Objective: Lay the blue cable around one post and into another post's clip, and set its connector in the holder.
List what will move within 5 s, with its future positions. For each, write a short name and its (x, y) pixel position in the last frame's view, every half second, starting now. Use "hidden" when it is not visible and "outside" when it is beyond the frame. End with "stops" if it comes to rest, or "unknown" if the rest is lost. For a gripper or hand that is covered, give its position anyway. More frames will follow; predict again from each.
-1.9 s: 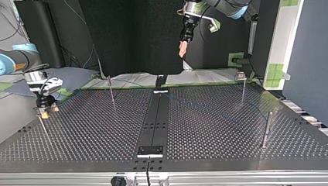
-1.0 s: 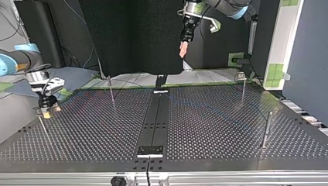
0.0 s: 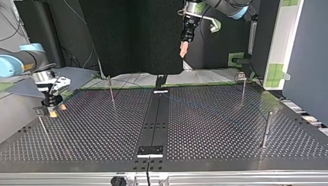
robot's left gripper: (184, 48) (184, 47) (184, 48) (184, 47) (186, 47) (186, 47) (186, 47) (187, 48) (188, 48) (188, 48) (193, 49)
robot's right gripper: (58, 111) (58, 109) (59, 108) (61, 107) (62, 106) (60, 104) (62, 103) (62, 103) (73, 101) (98, 94) (118, 88)

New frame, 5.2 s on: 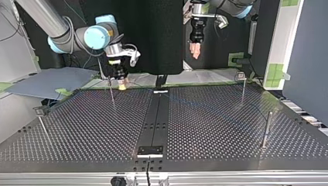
robot's right gripper: (123, 84) (143, 71) (141, 63) (132, 65) (144, 64) stops

